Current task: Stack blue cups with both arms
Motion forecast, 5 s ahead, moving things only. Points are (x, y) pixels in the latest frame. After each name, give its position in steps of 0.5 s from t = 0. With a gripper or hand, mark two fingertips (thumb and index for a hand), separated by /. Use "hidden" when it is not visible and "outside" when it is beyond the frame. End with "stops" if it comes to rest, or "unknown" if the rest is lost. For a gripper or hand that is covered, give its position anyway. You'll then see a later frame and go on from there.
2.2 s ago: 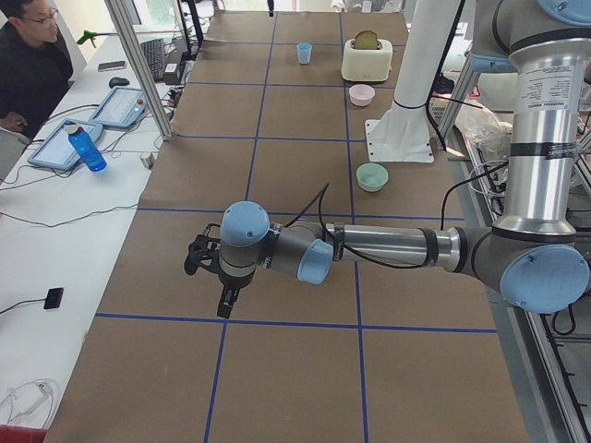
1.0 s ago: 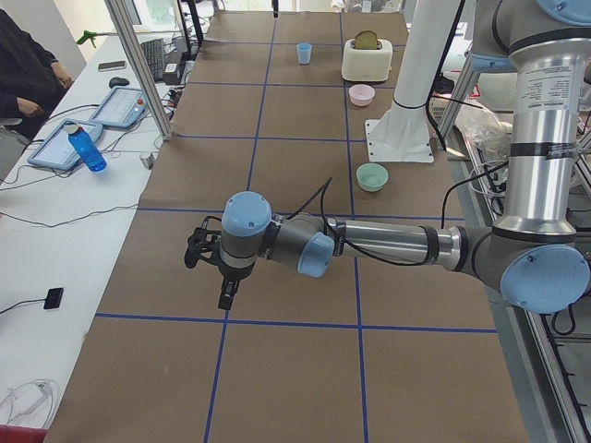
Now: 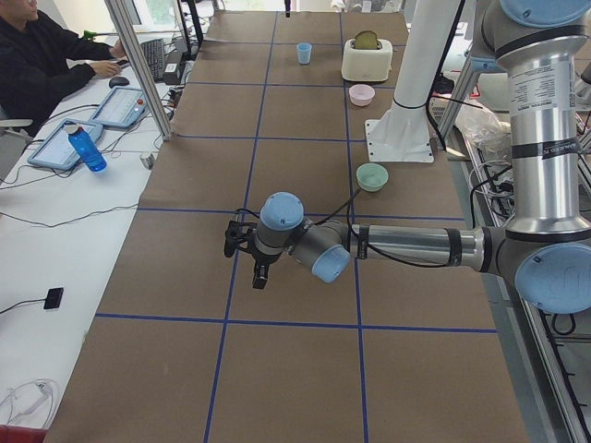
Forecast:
light blue cup: hidden hidden (303, 249) (303, 249) (303, 249) (303, 249) (303, 249) (303, 249) (303, 249) (303, 246) (303, 228)
robot's left gripper: (256, 282)/(260, 253) (264, 269)/(267, 242) (276, 263)/(279, 237) (284, 261)/(287, 236) (293, 263)/(296, 238) (299, 264)/(301, 240) (301, 268)/(303, 244) (302, 266)/(303, 247) (302, 260)/(302, 254) (302, 253)/(302, 252) (304, 236)/(304, 235)
robot's right gripper: (289, 16)/(287, 7) (294, 15)/(293, 7) (299, 20)/(298, 11) (299, 25)/(298, 17) stops

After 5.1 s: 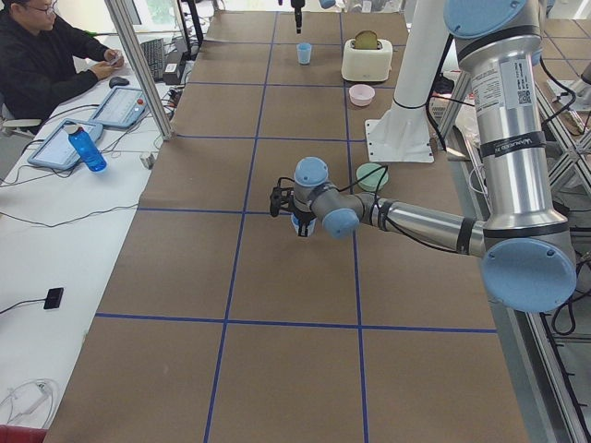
light blue cup: (303, 223) (296, 207) (291, 194) (288, 189) (288, 187) (288, 187) (287, 186) (284, 171) (283, 155) (292, 138) (294, 128)
light blue cup: (304, 54) (304, 54) (304, 54) (304, 54) (304, 54) (304, 54) (304, 54) (301, 54) (295, 53) (281, 49) (273, 50)
robot's left gripper: (302, 231)/(302, 230) (295, 208)/(295, 208) (290, 199)/(290, 198) (288, 194)/(288, 193) (287, 192)/(287, 191) (286, 191)/(287, 190) (286, 191)/(286, 190) (283, 181)/(283, 180) (282, 159)/(282, 158) (293, 141)/(293, 140) (296, 131)/(296, 130)
robot's right gripper: (300, 32)/(299, 23) (297, 41)/(296, 33) (297, 43)/(296, 35) (300, 43)/(299, 35) (301, 44)/(301, 36) (302, 46)/(301, 38) (303, 47)/(302, 42) (301, 46)/(301, 45) (296, 47)/(296, 46) (283, 42)/(283, 41) (274, 41)/(274, 41)

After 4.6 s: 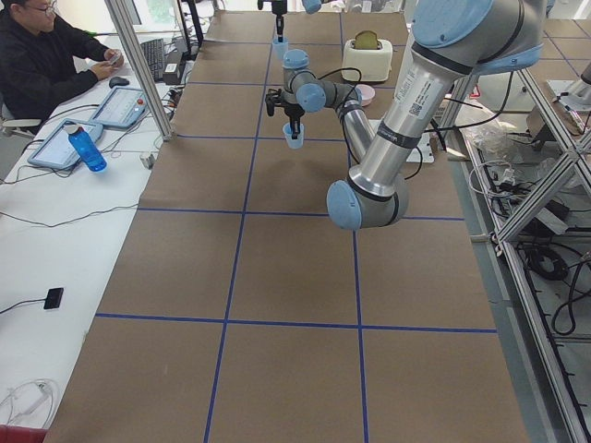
light blue cup: (280, 49) (272, 51) (270, 52) (269, 52) (269, 53) (269, 53) (269, 53) hidden hidden (281, 84) (284, 88)
robot's left gripper: (294, 139)/(294, 139) (296, 129)/(296, 129) (293, 129)/(293, 128) (294, 131)/(294, 131) (294, 133)/(294, 133) (294, 132)/(294, 132) (294, 135)/(294, 124) (288, 137)/(288, 120) (269, 150)/(274, 133) (248, 174)/(259, 156) (243, 204)/(257, 185)
robot's right gripper: (281, 41)/(281, 41) (273, 42)/(273, 42) (271, 45)/(271, 44) (271, 44)/(271, 44) (270, 44)/(271, 44) (270, 44)/(270, 44) (270, 44)/(270, 44) (270, 47)/(270, 47) (275, 60)/(275, 59) (280, 72)/(280, 72) (285, 79)/(285, 78)

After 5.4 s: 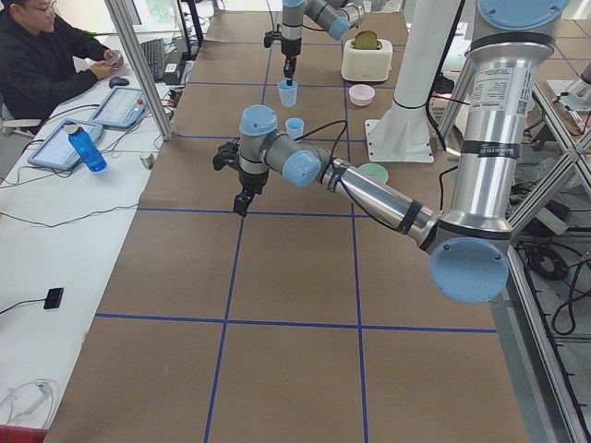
light blue cup: (287, 93) (293, 102) (296, 107) (296, 110) (294, 111) (292, 112) stops
robot's right gripper: (290, 85)/(290, 84) (297, 94)/(297, 94) (297, 99)/(298, 99) (298, 101)/(298, 101) (298, 103)/(298, 103) (296, 103)/(296, 102) stops

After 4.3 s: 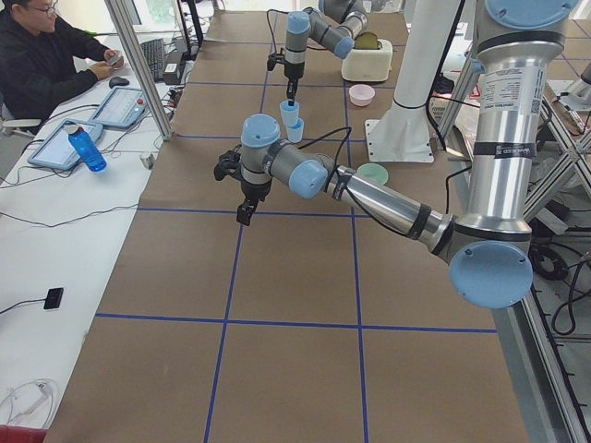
light blue cup: (290, 113) (292, 115) (293, 117) (294, 117) (295, 118) (295, 121) (295, 125) stops
hand on the left: (111, 62)/(118, 66) (111, 62)/(118, 66) (111, 62)/(118, 66) (111, 62)/(118, 66) (111, 62)/(118, 66) (111, 62)/(119, 66) (111, 62)/(119, 65) (110, 63)/(118, 64) (109, 65)/(116, 63) (109, 68)/(116, 63) (116, 79)/(124, 75)
robot's left gripper: (246, 224)/(260, 202) (246, 224)/(260, 202) (246, 224)/(260, 202) (246, 224)/(260, 202) (246, 223)/(260, 201) (246, 223)/(260, 201) (246, 224)/(260, 202) (246, 224)/(260, 202) (237, 239)/(252, 215) (227, 268)/(245, 241) (225, 275)/(243, 247)
robot's right gripper: (292, 105)/(292, 104) (292, 106)/(292, 105) (295, 108)/(295, 107) (296, 108)/(297, 107) (296, 107)/(296, 107) (295, 107)/(296, 105) (287, 103)/(290, 93) (265, 74)/(267, 64) (256, 45)/(256, 35) (261, 28)/(260, 19) (263, 27)/(261, 18)

